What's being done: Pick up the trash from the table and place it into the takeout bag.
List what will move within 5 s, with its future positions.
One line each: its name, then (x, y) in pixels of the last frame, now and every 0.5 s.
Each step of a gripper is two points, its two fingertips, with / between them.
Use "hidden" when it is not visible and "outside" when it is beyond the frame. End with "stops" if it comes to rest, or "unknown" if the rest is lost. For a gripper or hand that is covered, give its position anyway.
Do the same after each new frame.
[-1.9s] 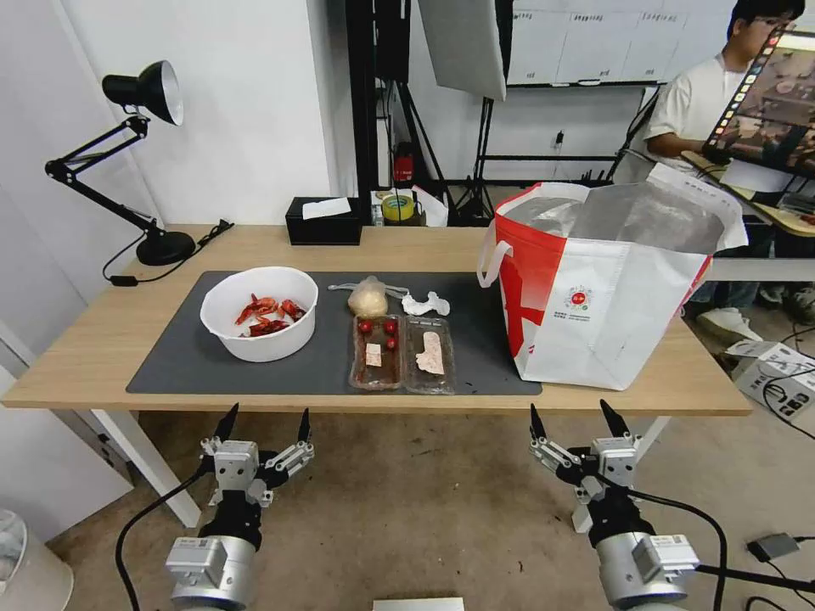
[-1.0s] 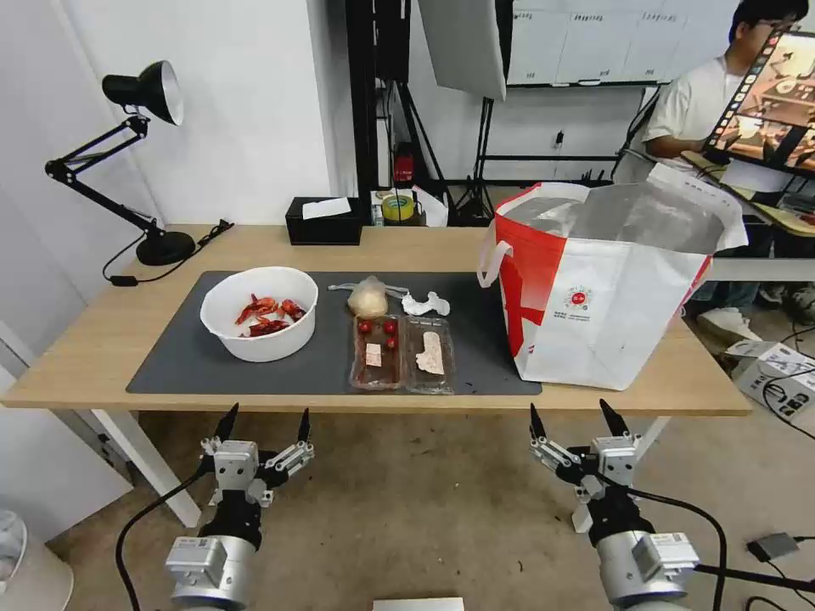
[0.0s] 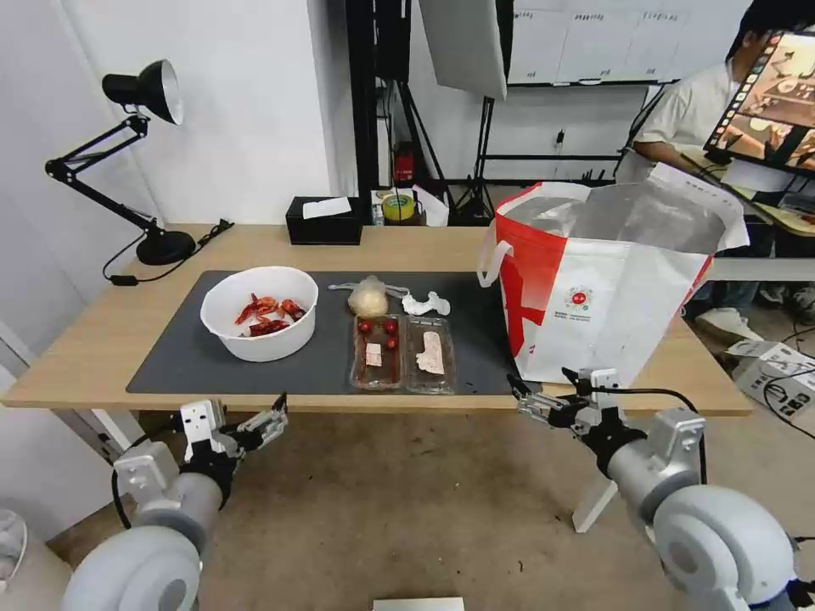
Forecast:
robot's left gripper: (226, 409)/(285, 394) (227, 406)/(285, 391) (226, 408)/(284, 393) (216, 419)/(275, 402) (207, 426)/(267, 408) (201, 432)/(262, 413) stops
robot's right gripper: (565, 373)/(509, 379) (550, 373)/(498, 376) (506, 375)/(466, 367) (452, 393)/(427, 360) (433, 402)/(411, 362) (424, 406)/(403, 363) stops

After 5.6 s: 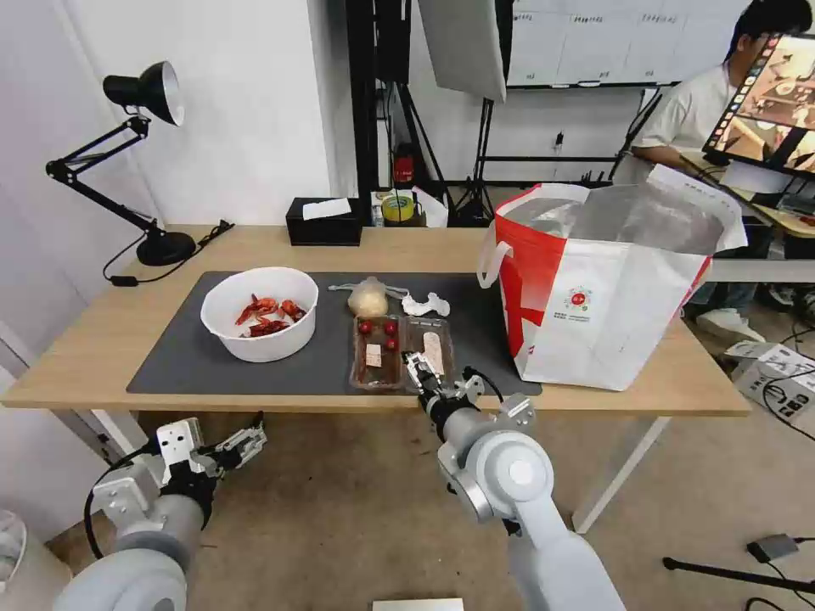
clear plastic clamshell food box: (402, 355) (404, 352) (404, 350) (405, 346) (406, 344) (401, 332) (388, 342) stops
robot's right gripper: (421, 402)/(403, 357) (422, 398)/(403, 353) (424, 389)/(403, 347) (425, 384)/(403, 343) (435, 373)/(399, 344) (436, 357)/(394, 336) (408, 340)/(370, 315) (403, 324)/(366, 296) (401, 273)/(356, 279) (387, 286)/(351, 305) (382, 298)/(361, 310)

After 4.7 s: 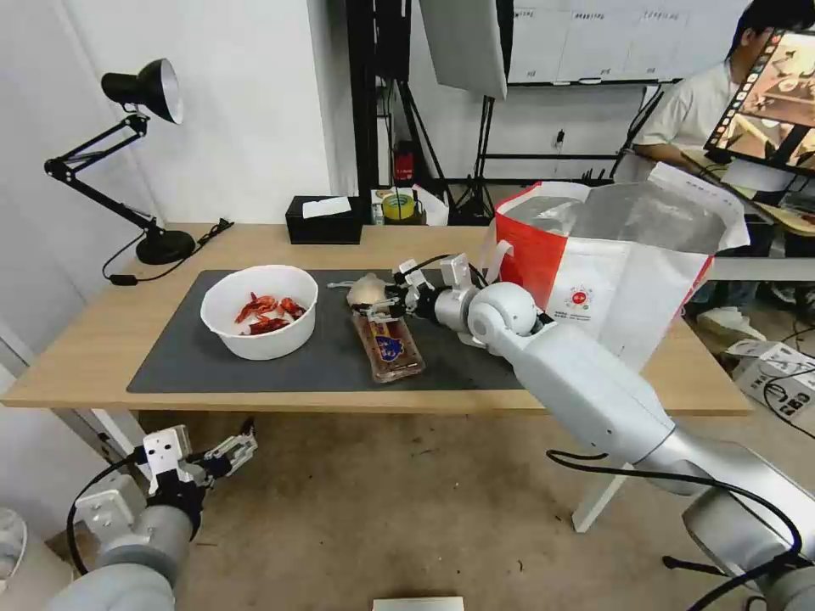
robot's left gripper: (189, 439)/(251, 418) (191, 435)/(253, 415) (216, 424)/(274, 404) (259, 385)/(307, 370) (283, 375)/(327, 362) (294, 383)/(335, 366) (326, 375)/(357, 348) (347, 373)/(377, 347) (355, 375)/(387, 349) stops
robot's right gripper: (388, 290)/(356, 308) (380, 309)/(371, 314) (383, 315)/(383, 315) (373, 317)/(373, 317) (365, 319)/(365, 319) (362, 322)/(362, 322) (365, 324)/(365, 324) stops

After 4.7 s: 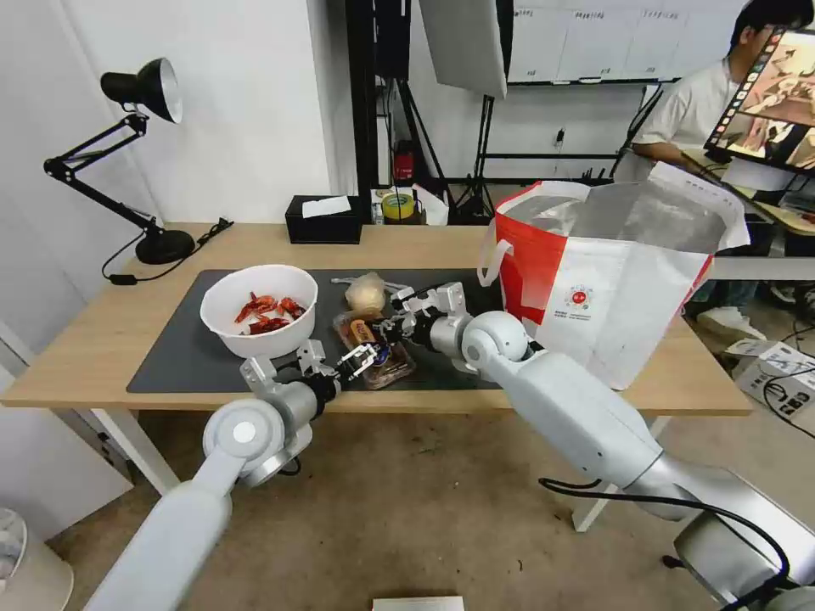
clear plastic clamshell food box: (374, 349) (374, 349) (373, 349) (374, 348) (376, 346) (377, 344) (377, 334) (375, 310) (399, 268) (464, 212) (529, 156)
robot's left gripper: (354, 372)/(385, 344) (355, 372)/(385, 345) (363, 367)/(381, 351) (371, 359)/(372, 358) (372, 358)/(372, 358) (374, 359)/(374, 359) (376, 348)/(376, 348) (369, 335)/(369, 334) (370, 267)/(370, 267) (431, 184)/(431, 184) (529, 152)/(529, 152)
robot's right gripper: (368, 324)/(368, 324) (369, 325)/(368, 325) (368, 325)/(367, 325) (367, 326)/(366, 326) (366, 314)/(366, 314) (398, 286)/(398, 286) (460, 315)/(459, 315) (505, 341)/(480, 352) (525, 372)/(477, 392) (524, 383)/(475, 401) (517, 390)/(467, 407)

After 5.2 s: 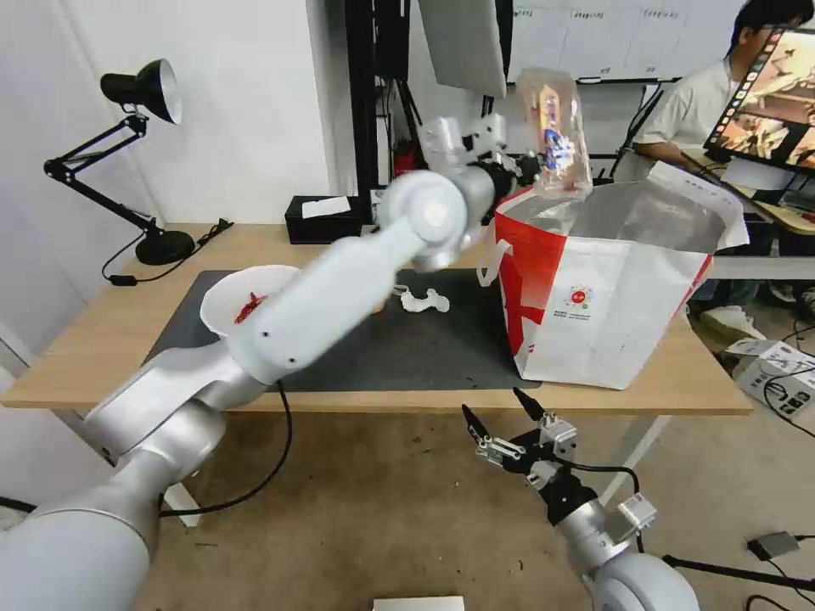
robot's left gripper: (547, 161)/(548, 161) (567, 194)/(567, 194) (567, 212)/(583, 211) (549, 202)/(601, 196) (521, 190)/(584, 186) (486, 196)/(544, 207) (426, 220)/(476, 241) (355, 265)/(404, 285) (281, 297)/(332, 313) (202, 347)/(259, 354) (167, 383)/(227, 386)
robot's right gripper: (514, 393)/(465, 410) (514, 394)/(464, 411) (512, 396)/(463, 412) (510, 396)/(461, 413) (513, 395)/(463, 411) (515, 395)/(464, 410) (513, 395)/(463, 411) (513, 394)/(463, 410) (525, 385)/(471, 402) (557, 382)/(497, 394) (582, 390)/(520, 396)

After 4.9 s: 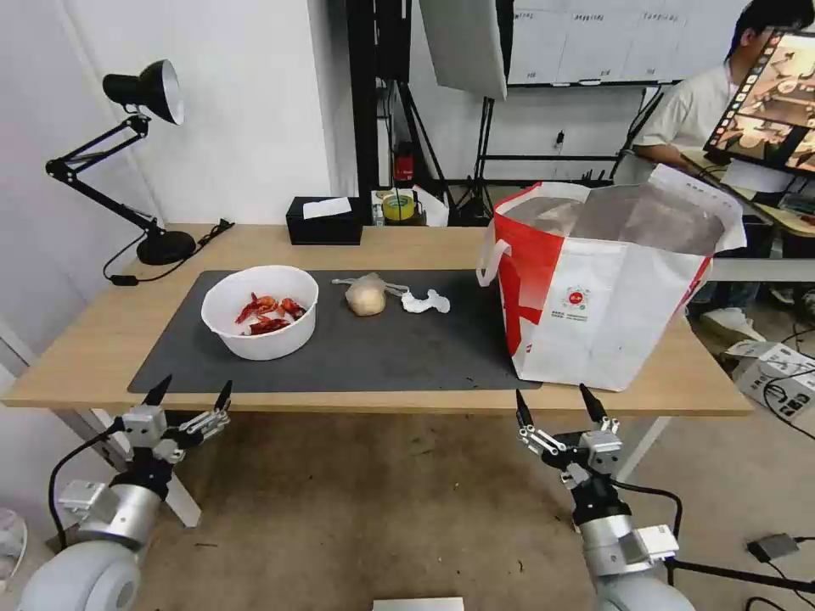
robot's left gripper: (171, 378)/(231, 381) (168, 387)/(227, 389) (173, 388)/(231, 390) (168, 390)/(228, 391) (171, 395)/(231, 396) (182, 398)/(240, 400) (187, 402)/(245, 405) stops
robot's right gripper: (580, 388)/(518, 394) (582, 394)/(520, 398) (562, 372)/(501, 382) (529, 316)/(475, 333) (498, 298)/(448, 315) (468, 282)/(420, 289) (449, 292)/(404, 296) (449, 297)/(406, 300) (448, 294)/(405, 297) stops

